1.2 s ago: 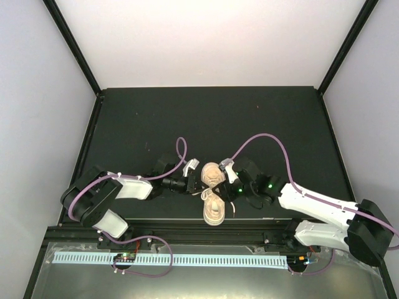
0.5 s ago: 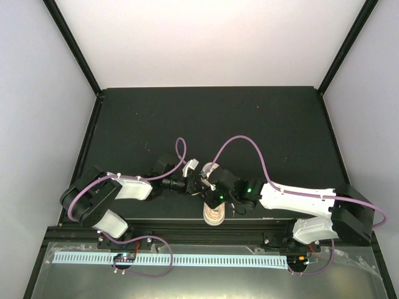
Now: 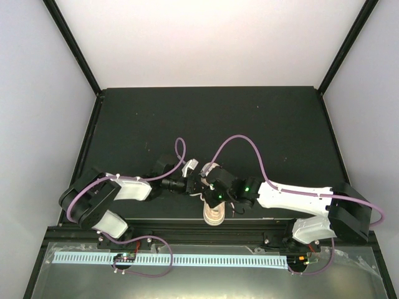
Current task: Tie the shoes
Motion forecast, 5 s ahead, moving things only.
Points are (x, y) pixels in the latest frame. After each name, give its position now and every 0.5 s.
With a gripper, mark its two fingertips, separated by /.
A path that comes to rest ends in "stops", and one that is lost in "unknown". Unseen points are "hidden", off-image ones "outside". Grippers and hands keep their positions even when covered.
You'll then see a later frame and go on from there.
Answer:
left gripper: (205, 186)/(204, 190) (201, 186)/(201, 189) (196, 187)/(196, 190) (190, 187)/(190, 189) (187, 187)/(187, 189) (186, 184)/(186, 190) (200, 176)/(194, 186) (222, 188)/(218, 192) stops
right gripper: (202, 194)/(203, 197) (213, 183)/(214, 186) (227, 181)/(228, 184) (232, 184)/(233, 186) (234, 187)/(234, 189) (235, 185)/(235, 190) (231, 173)/(233, 181) (238, 192)/(239, 200) (235, 193)/(236, 200) (229, 189)/(230, 192) (236, 189)/(237, 191)

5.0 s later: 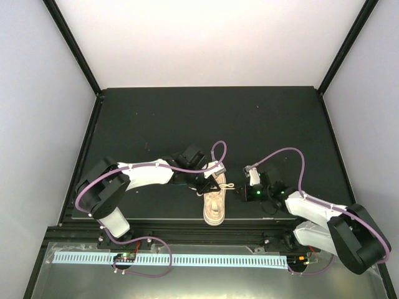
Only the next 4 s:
left gripper: (221, 189)/(218, 191) (221, 186)/(218, 189) (211, 191)/(206, 196) (206, 191)/(199, 198) (204, 189)/(201, 193) (202, 188)/(200, 190) (197, 188)/(196, 190) (195, 186)/(190, 195) (202, 159)/(195, 168)
right gripper: (236, 189)/(237, 191) (242, 188)/(242, 191) (235, 180)/(235, 187) (229, 179)/(229, 186) (227, 182)/(228, 186) (230, 184)/(230, 186) (232, 184)/(233, 187) (238, 183)/(239, 190) (230, 157)/(231, 166)

